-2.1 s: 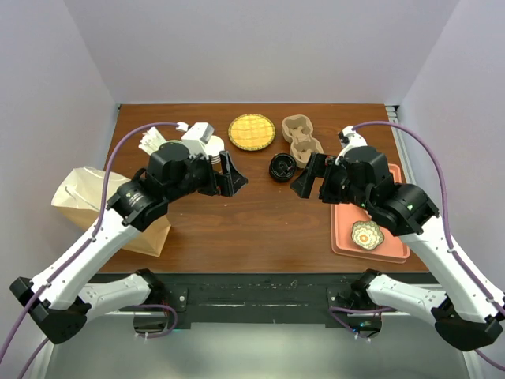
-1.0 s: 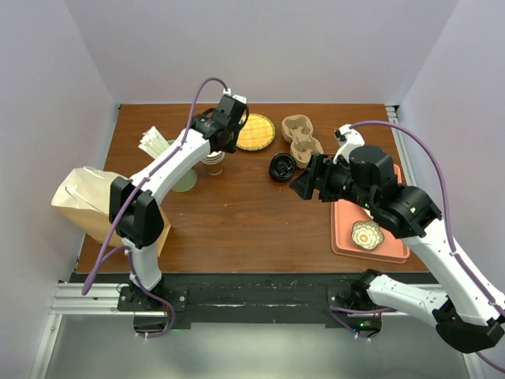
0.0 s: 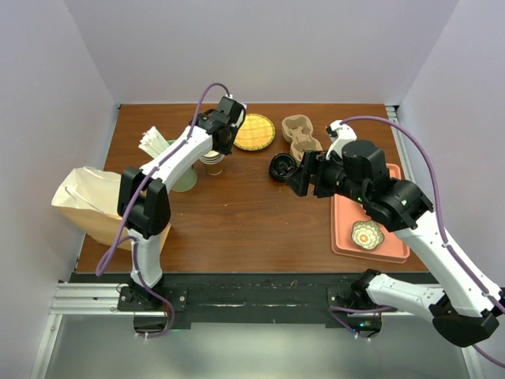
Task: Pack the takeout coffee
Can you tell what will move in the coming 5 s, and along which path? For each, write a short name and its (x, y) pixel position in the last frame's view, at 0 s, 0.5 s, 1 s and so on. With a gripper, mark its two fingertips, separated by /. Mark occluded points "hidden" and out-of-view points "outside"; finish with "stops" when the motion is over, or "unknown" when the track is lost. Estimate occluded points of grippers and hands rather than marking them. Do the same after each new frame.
brown paper cup: (211, 155) (211, 155) (211, 151) (222, 161) (220, 165) (217, 164) (221, 162) (223, 162) (223, 162) (223, 154) (225, 142)
stack of paper cups: (212, 159) (211, 159) (213, 156) (223, 165) (220, 169) (218, 168) (223, 166) (224, 166) (224, 166) (223, 164) (221, 161)
robot's left gripper: (219, 149)/(222, 150) (220, 150)/(220, 150) (219, 144)/(219, 144) (231, 156)/(231, 156) (230, 160)/(230, 160) (225, 158)/(225, 158) (228, 155)/(228, 155) (230, 155)/(230, 155) (229, 155)/(229, 155) (229, 151)/(229, 151) (226, 130)/(226, 130)
robot's right gripper: (287, 180)/(308, 178) (284, 180)/(306, 178) (282, 180)/(304, 178) (280, 176)/(302, 176) (275, 150)/(291, 160) (252, 154)/(263, 163) (237, 148)/(246, 157) (232, 152)/(239, 159) (231, 151)/(238, 157) (232, 155)/(240, 162) (231, 145)/(238, 152)

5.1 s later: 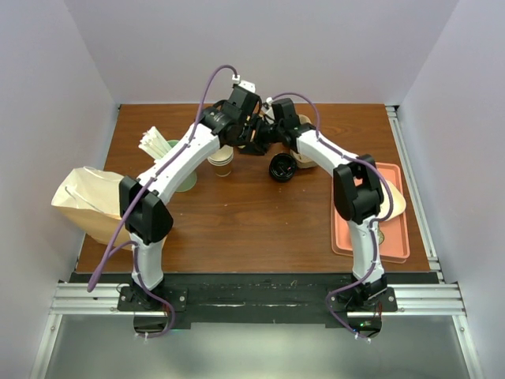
brown paper cup: (225, 141) (237, 145) (244, 197) (249, 210) stops
robot's left gripper: (225, 129)/(225, 129) (245, 143)/(245, 143) (248, 198)/(248, 198) (256, 208)/(259, 210) (246, 188)/(271, 202) (216, 188)/(243, 202) (215, 187)/(241, 202) (215, 187)/(241, 202) (214, 187)/(240, 203) (218, 189)/(243, 205) (225, 182)/(251, 197)
robot's right gripper: (232, 145)/(240, 152) (277, 128)/(289, 134) (303, 164)/(317, 169) (309, 163)/(323, 169) (301, 164)/(311, 168) (292, 168)/(300, 171) (292, 170)/(300, 173) (291, 169)/(297, 171) (291, 169)/(295, 171) (291, 168)/(293, 169) (292, 165)/(293, 166)

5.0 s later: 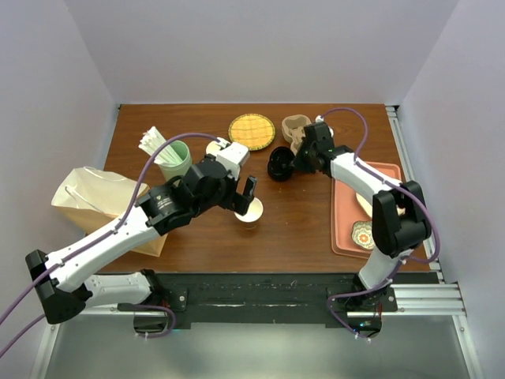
black plastic lid: (282, 159) (271, 166) (266, 175) (266, 177) (269, 167) (274, 156) (273, 152) (270, 151) (269, 151) (271, 145) (259, 160)
robot's left gripper: (226, 181)/(252, 196) (230, 175)/(253, 183) (243, 176)/(260, 182) (253, 170)/(261, 174) (261, 169)/(263, 171) (274, 161)/(275, 161) (274, 149)/(273, 149) (273, 151)/(272, 151) (272, 153)/(269, 151) (250, 139)/(258, 136) (181, 142)/(207, 140)
robot's right gripper: (292, 165)/(294, 166) (279, 163)/(280, 163) (275, 173)/(276, 173) (277, 177)/(278, 177) (274, 170)/(286, 168) (293, 161)/(299, 156) (287, 156)/(290, 153) (278, 154)/(279, 151) (276, 154)/(276, 154) (280, 141)/(280, 141) (246, 165)/(247, 165)

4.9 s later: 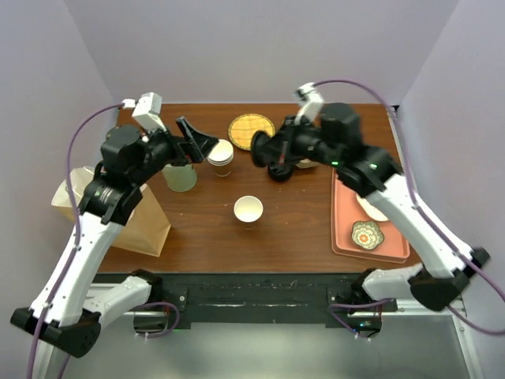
black plastic lid: (261, 149) (250, 205) (250, 208) (248, 209) stops
robot's left gripper: (193, 140)/(216, 138) (126, 144)/(157, 136) (105, 151)/(138, 141) (107, 151)/(140, 141) (108, 152)/(141, 142) (124, 154)/(156, 147) (184, 164)/(205, 164) (216, 199)/(226, 199) (221, 209)/(229, 209) (224, 210)/(232, 210) (228, 209)/(232, 209)
robot's right gripper: (259, 149)/(259, 149) (243, 203)/(243, 203) (242, 207)/(242, 207) (239, 209)/(239, 209) (235, 208)/(238, 206) (231, 209)/(237, 207) (252, 187)/(269, 186) (250, 200)/(264, 198) (249, 203)/(261, 202) (249, 205)/(258, 204) (250, 205)/(257, 205)

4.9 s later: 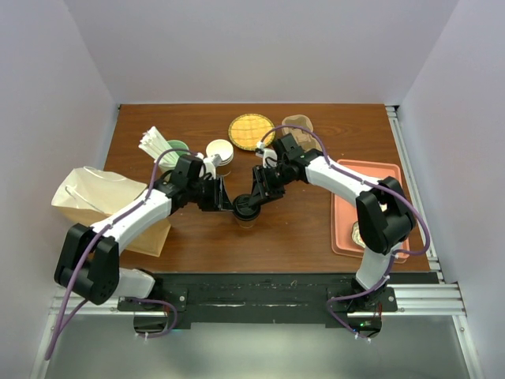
robot's left gripper: (228, 209)/(233, 208) (230, 209)/(232, 209) (231, 211)/(231, 211) (226, 208)/(231, 208) (225, 207)/(232, 207) (225, 197)/(235, 197) (236, 206)/(243, 206) stops
robot's right gripper: (250, 205)/(257, 205) (250, 206)/(257, 205) (250, 206)/(257, 206) (248, 204)/(257, 204) (247, 200)/(259, 199) (250, 198)/(262, 197) (262, 201)/(271, 201) (262, 207)/(268, 207) stops

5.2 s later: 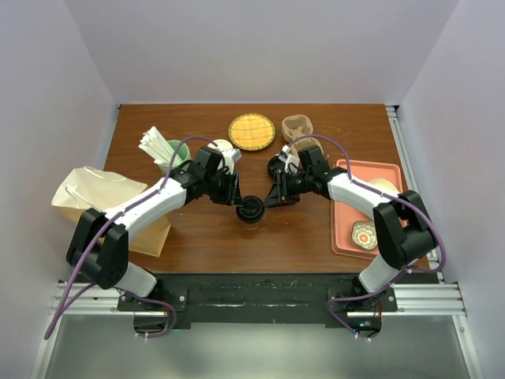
brown paper cup: (250, 213) (253, 219) (257, 222) (257, 220) (257, 220) (256, 222) (251, 230) (249, 245) (248, 257) (249, 262) (249, 265)
black plastic lid: (250, 209) (245, 214) (243, 216) (244, 214) (244, 215) (242, 217) (237, 227) (234, 243) (232, 257) (232, 261) (232, 263)
robot's left gripper: (237, 203)/(242, 204) (233, 212)/(238, 213) (232, 211)/(238, 212) (234, 206)/(243, 208) (239, 208)/(249, 210) (235, 210)/(246, 211) (236, 213)/(244, 214) (232, 203)/(242, 204) (221, 240)/(233, 239) (228, 251)/(236, 250) (231, 250)/(237, 249)
robot's right gripper: (264, 205)/(268, 206) (264, 198)/(268, 198) (268, 196)/(276, 198) (272, 204)/(282, 208) (265, 216)/(277, 221) (266, 218)/(276, 222) (269, 226)/(272, 228) (270, 222)/(276, 224) (261, 236)/(275, 237) (259, 252)/(268, 253) (256, 252)/(262, 253)

